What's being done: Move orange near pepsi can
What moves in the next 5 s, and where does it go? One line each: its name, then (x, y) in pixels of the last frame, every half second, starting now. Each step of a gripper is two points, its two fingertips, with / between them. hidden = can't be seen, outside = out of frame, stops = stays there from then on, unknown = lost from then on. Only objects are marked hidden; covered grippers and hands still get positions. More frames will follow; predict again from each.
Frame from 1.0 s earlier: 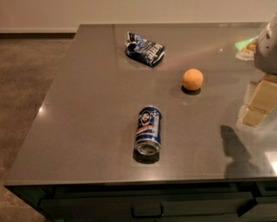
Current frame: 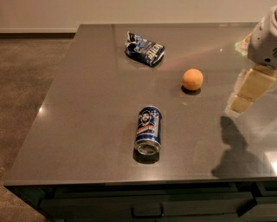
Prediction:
orange: (193, 80) (193, 80) (193, 80) (193, 80) (193, 80) (193, 79) (193, 78) (196, 78) (196, 81) (190, 89) (182, 100)
robot gripper: (231, 114)/(238, 88) (214, 99)/(224, 77) (200, 89)/(209, 69) (192, 89)/(203, 70) (186, 90)/(197, 71) (187, 88)/(195, 73) (187, 85)/(193, 75) (190, 86)/(195, 74) (193, 90)/(197, 74) (188, 100)/(189, 81) (182, 112)/(180, 91)

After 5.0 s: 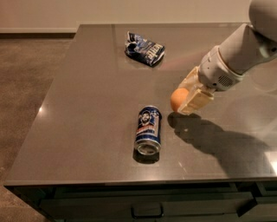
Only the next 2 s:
orange: (182, 100) (177, 110) (175, 113) stops
robot gripper: (182, 112)/(180, 91) (177, 121)/(175, 100) (175, 124)/(172, 103) stops

